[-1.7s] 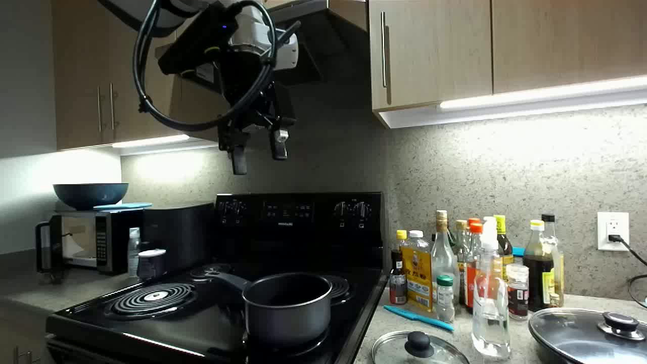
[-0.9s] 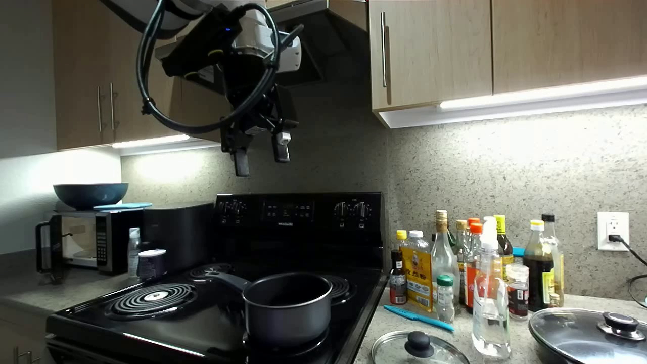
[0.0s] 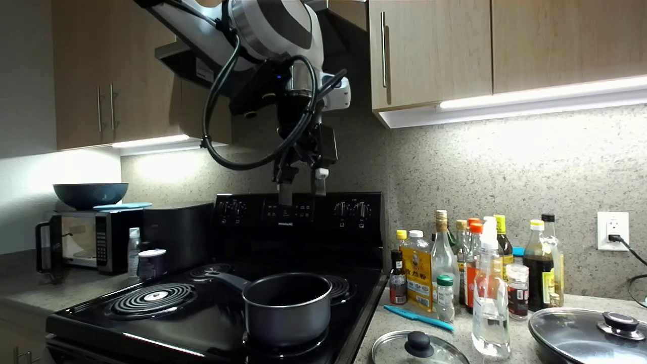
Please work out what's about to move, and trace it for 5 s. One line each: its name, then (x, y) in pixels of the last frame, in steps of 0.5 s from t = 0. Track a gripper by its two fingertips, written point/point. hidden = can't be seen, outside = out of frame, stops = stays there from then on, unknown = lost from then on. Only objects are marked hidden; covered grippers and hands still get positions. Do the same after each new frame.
gripper: (319, 197)/(289, 206) (334, 214)/(307, 221) (353, 239)/(331, 244) (356, 241)/(334, 246) (376, 272)/(355, 273) (394, 288)/(374, 287) (394, 290)/(375, 287) (405, 301)/(386, 294) (406, 303)/(388, 297) (415, 315)/(396, 308) (422, 321)/(404, 313)

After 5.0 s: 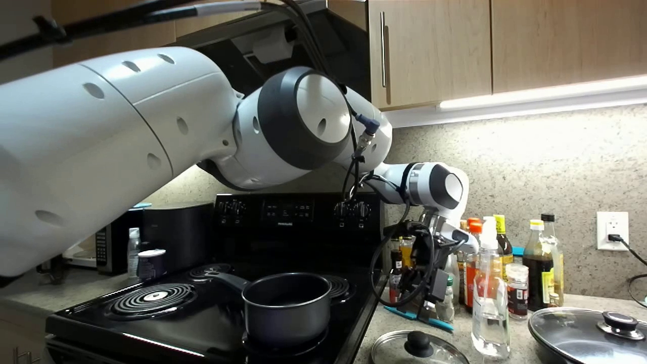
gripper: (422, 321)/(404, 313) (429, 326)/(411, 314) (407, 340)/(393, 323) (409, 337)/(395, 320) (415, 317)/(401, 302) (416, 323)/(401, 308) (435, 343)/(420, 326) (438, 345)/(425, 327) (452, 345)/(435, 324) (450, 340)/(432, 318) (435, 350)/(414, 332)

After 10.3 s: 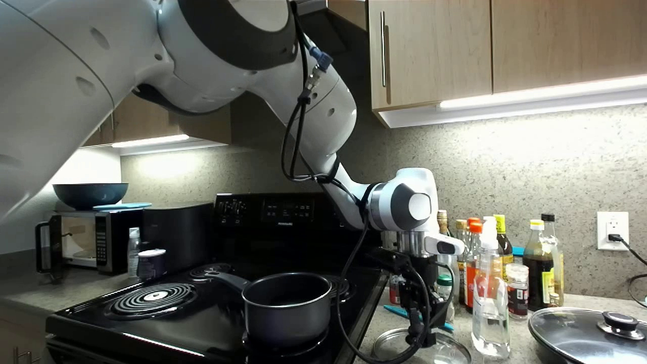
gripper: (431, 344)/(418, 334) (433, 339)/(420, 328) (434, 342)/(415, 327) (431, 347)/(405, 328) (434, 349)/(409, 332) (435, 345)/(420, 336) (435, 345)/(422, 336) (439, 346)/(417, 332) stops

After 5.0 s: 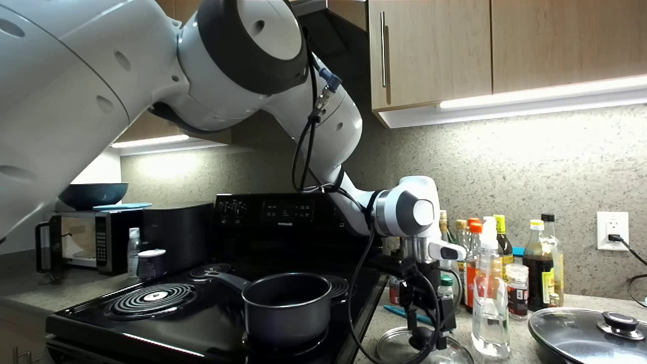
gripper: (441, 348)/(415, 331) (442, 345)/(416, 327) (446, 350)/(418, 332) (456, 351)/(424, 333) (457, 344)/(425, 325) (458, 297)/(431, 274) (456, 327)/(424, 305) (449, 357)/(413, 339) (446, 355)/(413, 339) (440, 348)/(422, 340) (441, 347)/(423, 339)

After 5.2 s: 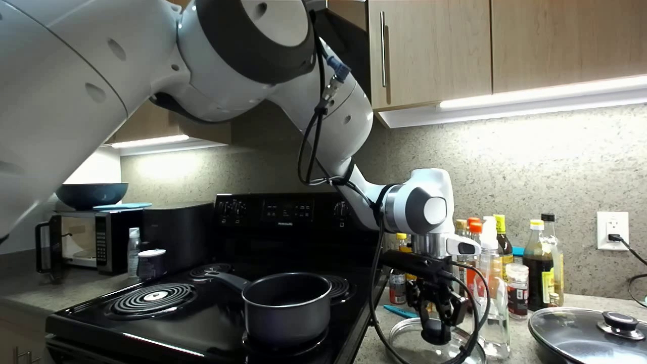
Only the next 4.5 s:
small glass lid with black knob: (437, 342) (440, 337) (443, 322) (439, 296) (428, 283) (421, 278) (418, 275) (414, 272) (392, 227) (387, 230)
gripper: (446, 341)/(428, 332) (449, 336)/(432, 325) (454, 323)/(436, 313) (442, 286)/(425, 277) (436, 285)/(419, 276) (423, 264)/(408, 255) (425, 271)/(408, 263) (419, 266)/(402, 258) (394, 219)/(379, 212) (394, 224)/(378, 216)

